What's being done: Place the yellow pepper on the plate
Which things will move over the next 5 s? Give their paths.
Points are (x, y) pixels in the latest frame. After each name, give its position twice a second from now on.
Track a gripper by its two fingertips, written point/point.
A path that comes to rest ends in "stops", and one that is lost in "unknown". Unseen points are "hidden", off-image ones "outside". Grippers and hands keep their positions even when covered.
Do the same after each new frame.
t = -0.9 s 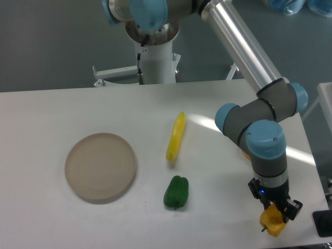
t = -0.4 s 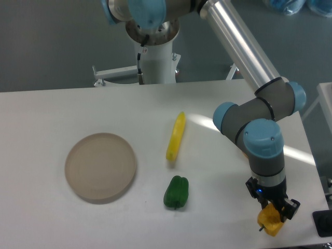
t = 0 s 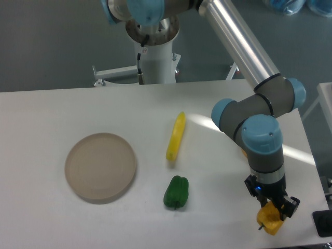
yellow bell pepper: (270, 218) (254, 197) (202, 166) (154, 161) (127, 164) (116, 165) (108, 165) (105, 165) (105, 165) stops
gripper: (286, 219)/(270, 209) (269, 197)/(253, 188) (216, 161)/(200, 153) (158, 158)/(142, 153) (134, 163)/(119, 160) (126, 161)/(113, 155) (117, 165)/(106, 158) (114, 166)/(103, 158) (114, 166)/(103, 158) (115, 164)/(103, 156) (119, 165)/(97, 150)

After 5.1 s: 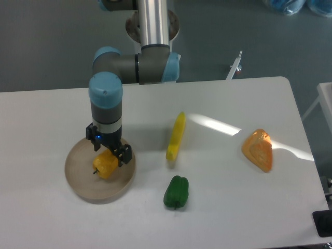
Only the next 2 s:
gripper: (120, 165)/(98, 150) (177, 155)/(151, 144) (251, 146)/(222, 136) (276, 150)/(246, 139) (275, 150)/(245, 139)

